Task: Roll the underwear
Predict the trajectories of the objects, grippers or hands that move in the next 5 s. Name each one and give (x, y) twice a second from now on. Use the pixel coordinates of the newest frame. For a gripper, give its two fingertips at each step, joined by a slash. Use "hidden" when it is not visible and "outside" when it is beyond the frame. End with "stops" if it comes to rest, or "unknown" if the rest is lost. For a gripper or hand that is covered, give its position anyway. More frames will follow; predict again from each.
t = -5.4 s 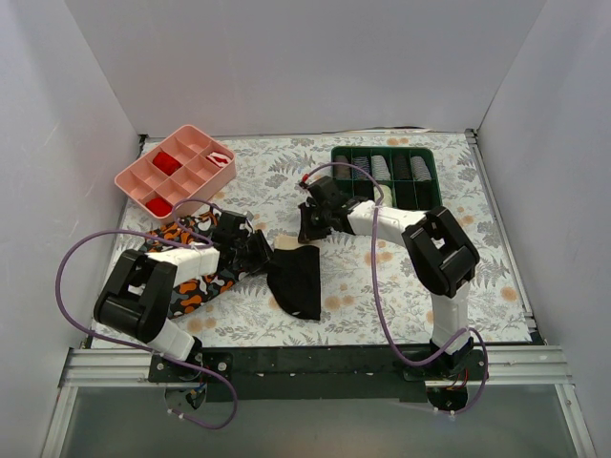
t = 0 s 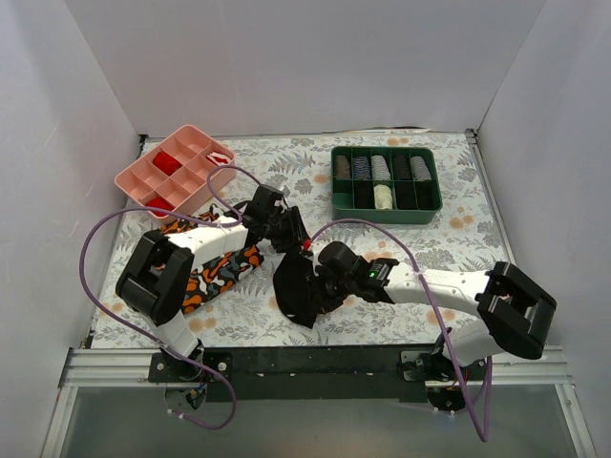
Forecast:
robot's left gripper: (301, 249)/(313, 245) (300, 251)/(311, 247) (299, 252)/(310, 248) (295, 258)/(307, 253) (297, 251)/(309, 247) (297, 251)/(309, 247) (294, 252)/(307, 247) (291, 261)/(304, 257) (290, 274)/(301, 269) (289, 282)/(298, 277) (284, 289)/(296, 283)
robot's right gripper: (308, 311)/(308, 311) (304, 318)/(304, 318) (307, 323)/(307, 323) (330, 319)/(330, 319) (317, 303)/(317, 303) (316, 315)/(316, 315) (314, 302)/(315, 301) (339, 259)/(339, 259) (322, 244)/(323, 244) (323, 242)/(323, 242) (326, 240)/(327, 240)

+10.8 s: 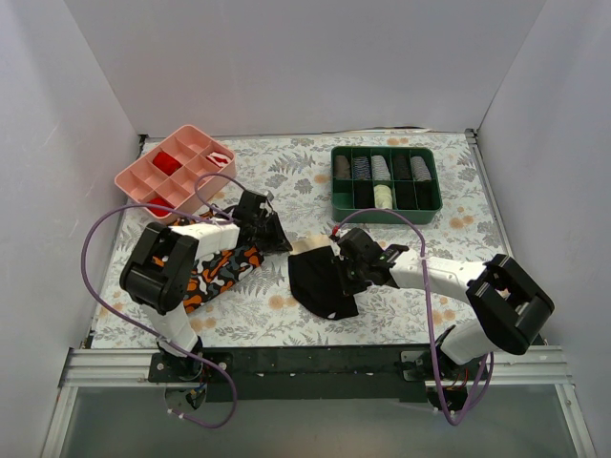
robot's right gripper: (338, 293)/(340, 292) (326, 268)/(334, 266) (320, 237)/(329, 236) (320, 241)/(320, 241) (317, 245)/(317, 245) (321, 240)/(321, 240) (317, 228)/(319, 228) (322, 255)/(323, 254) (324, 258)/(325, 258) stops

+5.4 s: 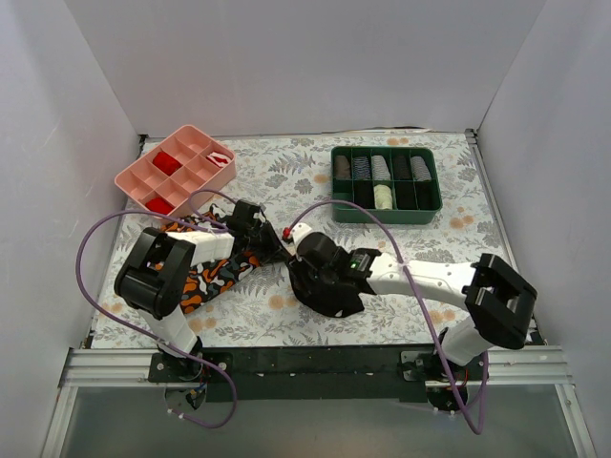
black underwear with beige waistband: (322, 278) (321, 278) (321, 278) (321, 280) (320, 281) (321, 287) (318, 293) (312, 297) stops
robot's left gripper: (289, 258)/(291, 257) (287, 260)/(289, 259) (287, 260)/(288, 259) (282, 259)/(284, 257) (275, 264)/(277, 263) (282, 265)/(285, 264) (276, 275)/(279, 274) (269, 285)/(272, 283) (269, 282)/(272, 280) (269, 282)/(272, 281) (271, 275)/(274, 273)
robot's right gripper: (296, 283)/(307, 275) (290, 296)/(300, 286) (294, 294)/(300, 288) (296, 294)/(296, 294) (298, 299)/(298, 299) (300, 297)/(300, 297) (302, 300)/(302, 300) (298, 300)/(305, 295) (293, 275)/(293, 275) (290, 272)/(290, 272) (288, 273)/(288, 273)

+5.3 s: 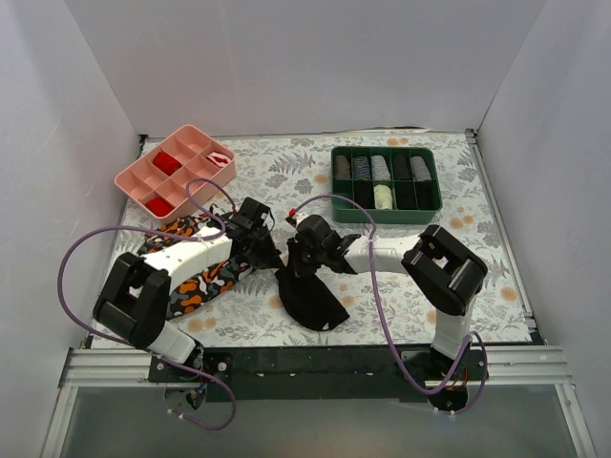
black underwear with beige waistband: (309, 295) (302, 297) stops
robot's left gripper: (278, 265)/(281, 263) (284, 261)/(287, 260) (286, 260)/(289, 258) (293, 255)/(295, 254) (305, 255)/(308, 253) (305, 261)/(308, 260) (305, 262)/(308, 260) (305, 262)/(308, 260) (310, 255)/(313, 254) (300, 259)/(303, 258) (300, 258)/(303, 257)
robot's right gripper: (286, 274)/(286, 274) (288, 276)/(288, 276) (300, 274)/(300, 274) (304, 281)/(304, 281) (303, 280)/(303, 280) (322, 276)/(322, 276) (327, 264)/(327, 264) (322, 264)/(322, 264) (320, 263)/(320, 263) (324, 261)/(324, 261) (312, 264)/(312, 264)

